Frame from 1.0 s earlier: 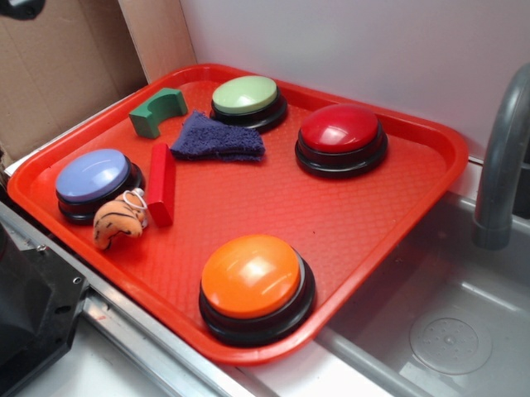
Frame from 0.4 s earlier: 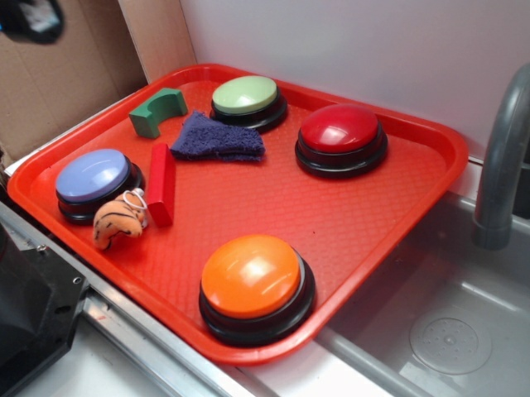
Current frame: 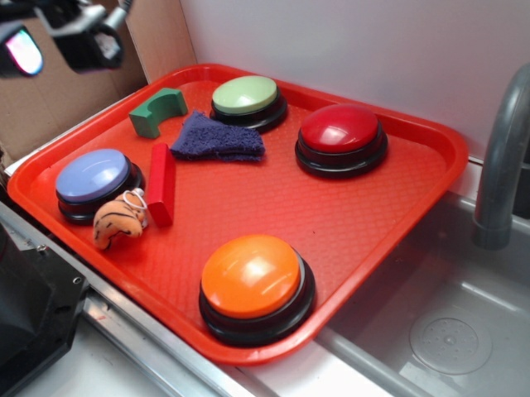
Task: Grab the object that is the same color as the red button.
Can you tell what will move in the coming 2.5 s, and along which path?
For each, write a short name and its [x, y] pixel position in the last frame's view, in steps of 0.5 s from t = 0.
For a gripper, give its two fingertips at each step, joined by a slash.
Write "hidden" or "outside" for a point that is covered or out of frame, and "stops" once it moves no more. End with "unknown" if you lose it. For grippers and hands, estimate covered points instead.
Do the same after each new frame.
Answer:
red rectangular block: [161, 184] [161, 184] [166, 184] [180, 184] [179, 176] [176, 168]
robot's right gripper: [45, 79]/[107, 71] [123, 152]/[186, 141] [156, 183]/[217, 175] [171, 201]/[232, 192] [183, 198]/[223, 191] [174, 168]/[206, 167]

